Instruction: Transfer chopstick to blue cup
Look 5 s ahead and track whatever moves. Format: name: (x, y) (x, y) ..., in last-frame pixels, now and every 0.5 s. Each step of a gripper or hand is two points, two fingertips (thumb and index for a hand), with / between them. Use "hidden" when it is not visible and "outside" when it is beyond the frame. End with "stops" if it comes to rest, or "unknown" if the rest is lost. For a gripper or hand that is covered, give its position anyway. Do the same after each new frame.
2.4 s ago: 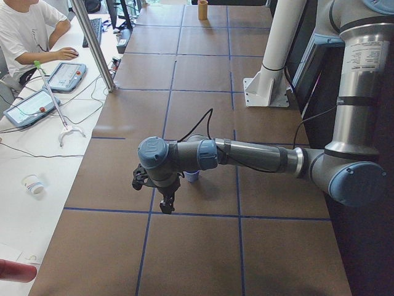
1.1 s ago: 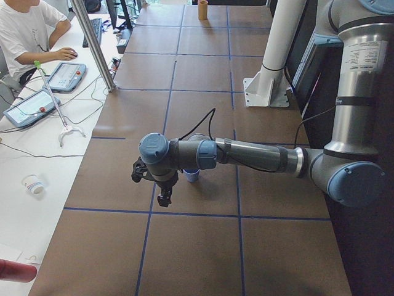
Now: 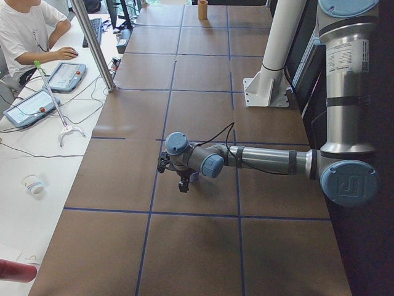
blue cup: (191, 171) (191, 171) (192, 155) (193, 106) (196, 85) stops
robot's left gripper: (187, 189)/(191, 171) (190, 185)/(193, 171) (189, 165)/(189, 164) (190, 105)/(190, 105) (199, 88)/(199, 87) (201, 86)/(201, 86) (201, 86)/(201, 86) (201, 89)/(201, 86) (201, 85)/(201, 74) stops
robot's right gripper: (194, 8)/(193, 4) (194, 8)/(193, 4) (194, 8)/(193, 4) (194, 8)/(193, 4) (194, 8)/(193, 5) (194, 9)/(193, 5) (194, 9)/(193, 5) (194, 10)/(193, 6) (195, 12)/(193, 8) (200, 9)/(199, 4) (202, 1)/outside

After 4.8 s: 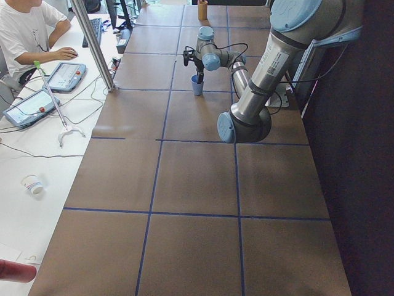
robot's left gripper: (199, 84)/(199, 72) (199, 86)/(198, 74) (199, 87)/(198, 76) (199, 87)/(198, 76) (199, 86)/(198, 75) (199, 86)/(198, 74) (199, 86)/(198, 74) (198, 83)/(197, 71) (193, 76)/(193, 63) (183, 70)/(182, 56) (166, 82)/(166, 66)
robot's right gripper: (203, 4)/outside outside outside (197, 1)/outside (197, 2)/outside outside outside outside outside (186, 3)/(186, 4) (189, 26)/(188, 26)

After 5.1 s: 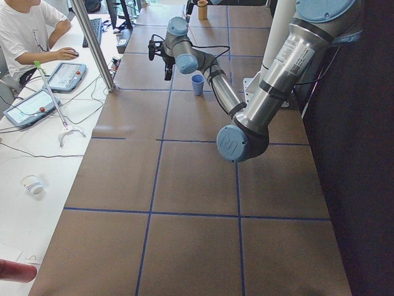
pink chopstick: (188, 32) (192, 50) (196, 65) (199, 72) (196, 74) (194, 75) stops
hand on the right: (47, 49)/(48, 53) (47, 49)/(48, 53) (51, 45)/(52, 48) (63, 32)/(66, 33) (75, 29)/(79, 29) (87, 25)/(93, 24) (91, 24)/(97, 24) stops
robot's left gripper: (164, 84)/(165, 69) (157, 102)/(159, 86) (157, 104)/(159, 87) (158, 103)/(159, 87) (160, 111)/(162, 95) (159, 136)/(166, 120) (150, 178)/(161, 161) (160, 193)/(170, 173) (172, 203)/(179, 182) (183, 207)/(189, 186) (183, 205)/(190, 184)
robot's right gripper: (189, 29)/(189, 30) (195, 48)/(195, 48) (196, 55)/(196, 55) (200, 64)/(199, 63) (195, 57)/(194, 53) (185, 33)/(185, 28) (183, 10)/(180, 4) (188, 4)/outside (191, 4)/(189, 0) (194, 4)/(192, 0) (196, 5)/(194, 1)

